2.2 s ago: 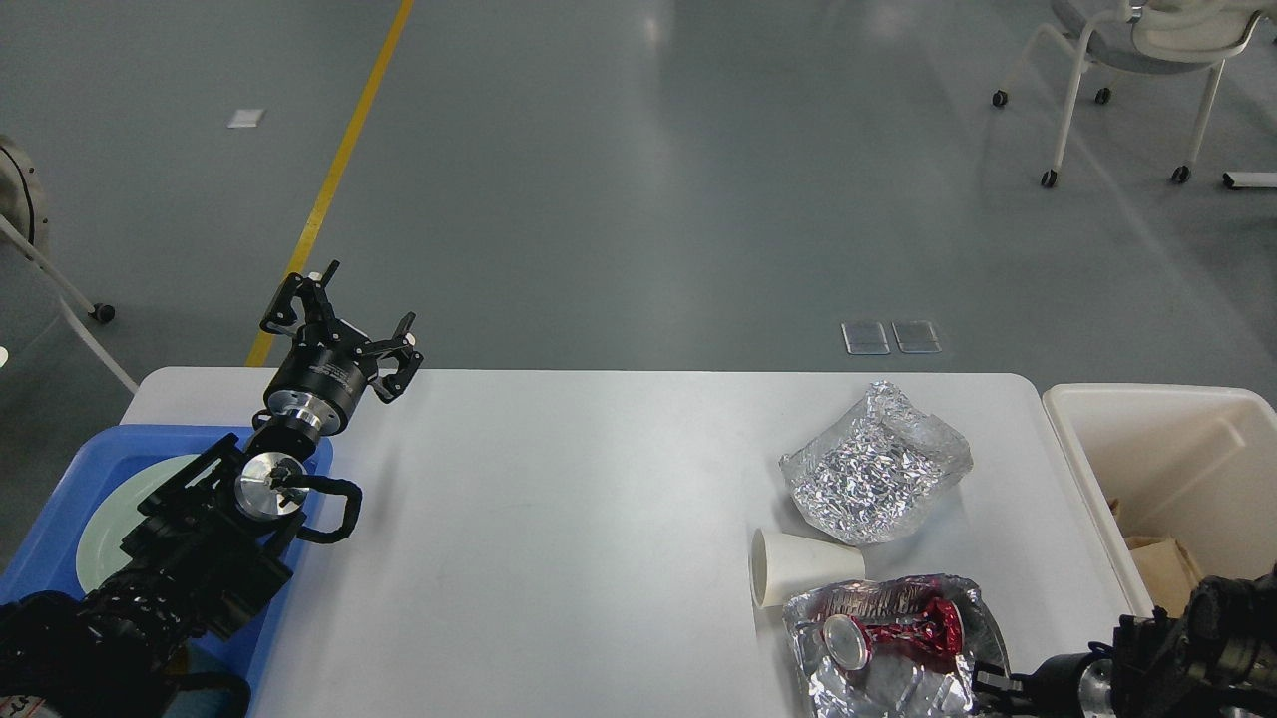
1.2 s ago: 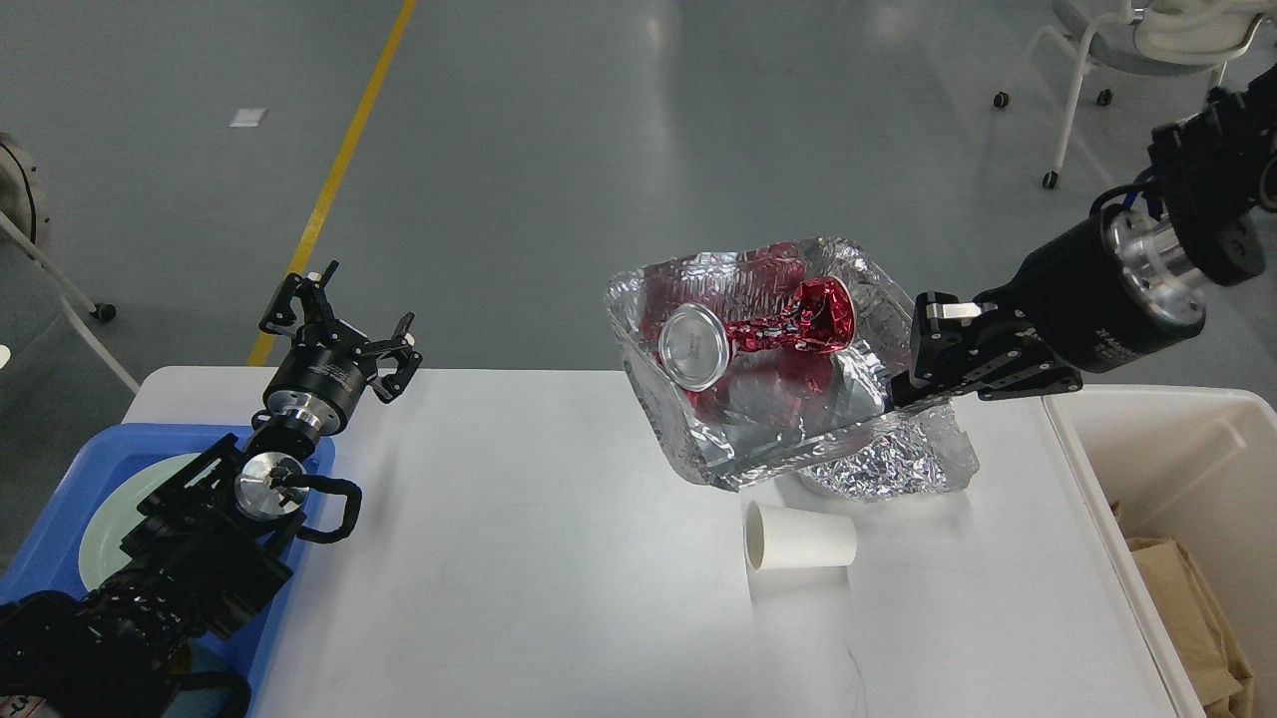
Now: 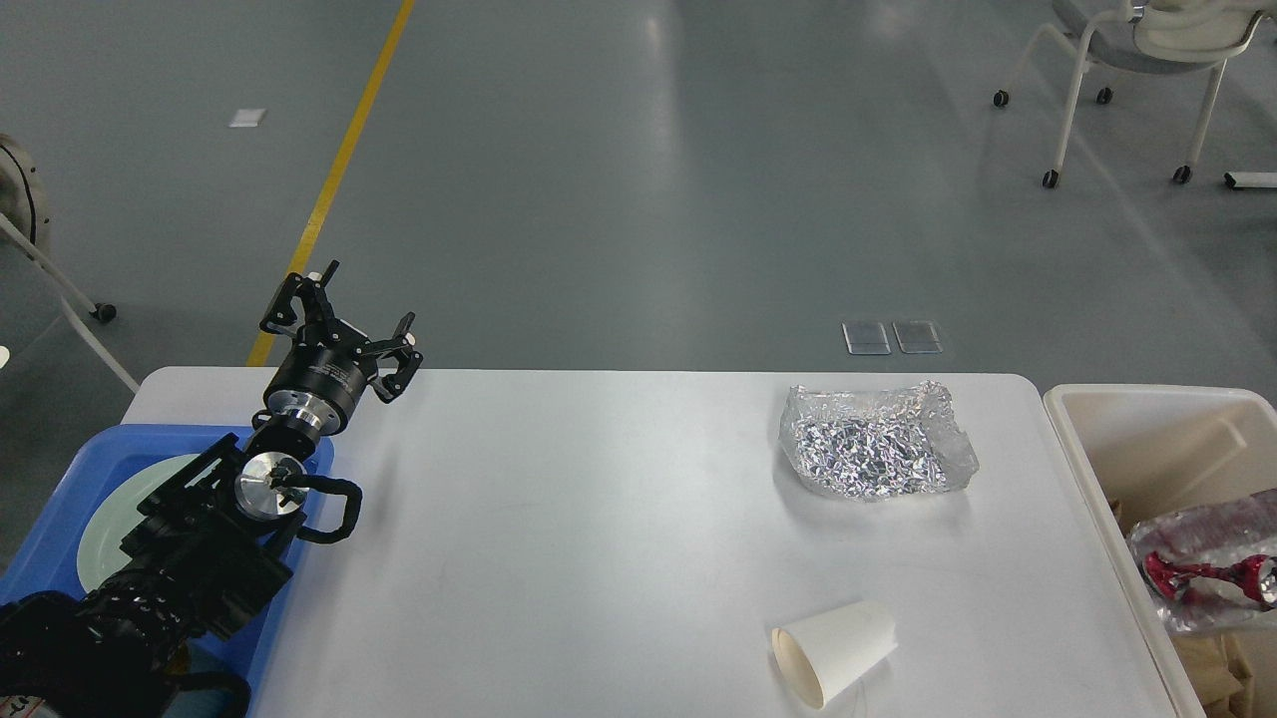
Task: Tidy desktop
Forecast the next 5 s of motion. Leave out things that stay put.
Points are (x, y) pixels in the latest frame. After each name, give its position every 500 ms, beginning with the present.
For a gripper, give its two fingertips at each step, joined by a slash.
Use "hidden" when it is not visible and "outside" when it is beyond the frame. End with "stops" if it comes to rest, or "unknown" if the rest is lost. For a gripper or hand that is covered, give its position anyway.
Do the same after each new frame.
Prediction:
smooth foil tray: (1221, 564) (1217, 673) (1221, 674) (1221, 674) (1220, 673) (1217, 670) (1217, 670) (1217, 670) (1217, 670) (1216, 666) (1226, 669)
crushed red can: (1211, 578) (1225, 689) (1203, 652) (1203, 652) (1202, 651) (1199, 648) (1199, 648) (1199, 648) (1199, 648) (1194, 644) (1204, 652)
crumpled foil container: (878, 443) (878, 443) (878, 443) (878, 443) (876, 443) (868, 445) (841, 412) (889, 359) (1110, 401) (1197, 542) (1175, 586)
white paper cup: (834, 652) (860, 676) (840, 653) (831, 641) (845, 665) (846, 663) (830, 643) (832, 644) (849, 667) (835, 654) (830, 645)
robot's right gripper: outside (1107, 313)/(1170, 369) (823, 447)/(912, 470) (959, 452)/(1034, 489) (923, 461)/(980, 504) (915, 482)/(915, 482) (904, 472)/(904, 472) (818, 382)/(818, 382) (1152, 398)/(1152, 398) (1272, 526)/outside (1108, 308)/(1171, 359)

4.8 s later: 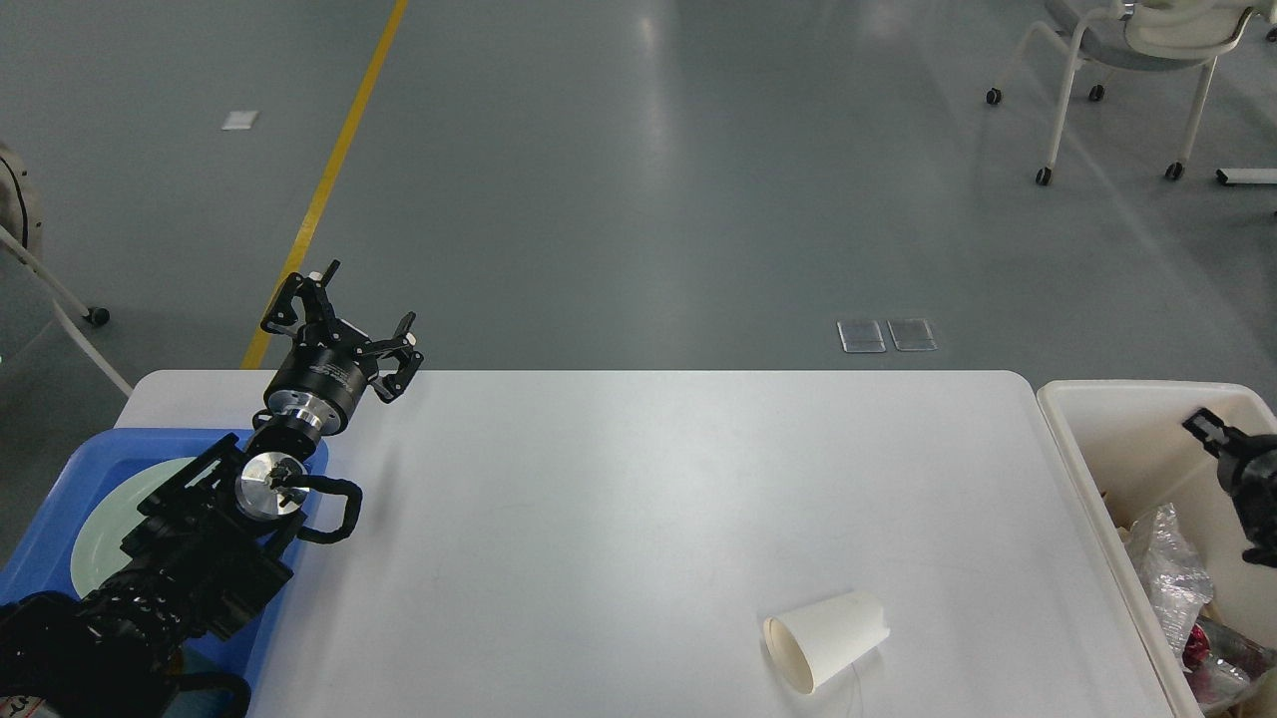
white paper cup: (824, 638) (842, 660) (835, 653) (835, 650) (840, 662) (846, 670) (848, 478) (941, 427) (1251, 530) (1184, 609) (1189, 615)
robot's right gripper: (1195, 418)/(1265, 475) (872, 278)/(946, 319) (914, 488)/(996, 531) (888, 603)/(951, 676) (833, 609)/(888, 677) (856, 647)/(856, 647) (867, 427)/(867, 427) (925, 357)/(925, 357) outside (1196, 303)/(1275, 348) (831, 252)/(896, 300)

